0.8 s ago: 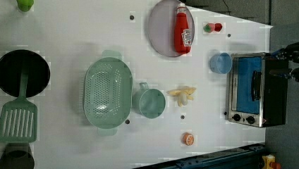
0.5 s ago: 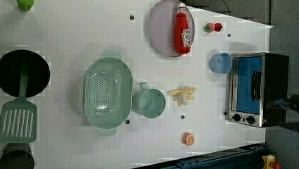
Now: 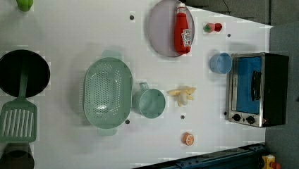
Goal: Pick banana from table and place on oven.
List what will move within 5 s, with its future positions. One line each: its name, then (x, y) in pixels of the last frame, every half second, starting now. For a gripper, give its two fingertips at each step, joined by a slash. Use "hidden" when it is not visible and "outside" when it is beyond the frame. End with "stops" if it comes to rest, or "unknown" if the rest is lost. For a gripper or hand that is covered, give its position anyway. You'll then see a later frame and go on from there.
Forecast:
peeled toy banana: (182, 95) (182, 95) (182, 95) (182, 95) (184, 94) (187, 92) (209, 85) (268, 72) (290, 75) (290, 88) (284, 95)
black robot gripper: outside (232, 83)/(244, 101) (210, 80)/(221, 96) (185, 82)/(196, 98) (181, 87)/(192, 97) (181, 90)/(191, 96) (200, 85)/(211, 92) (260, 70)/(264, 79) (286, 72)/(287, 81) (286, 85)/(291, 94) (281, 90)/(290, 99)

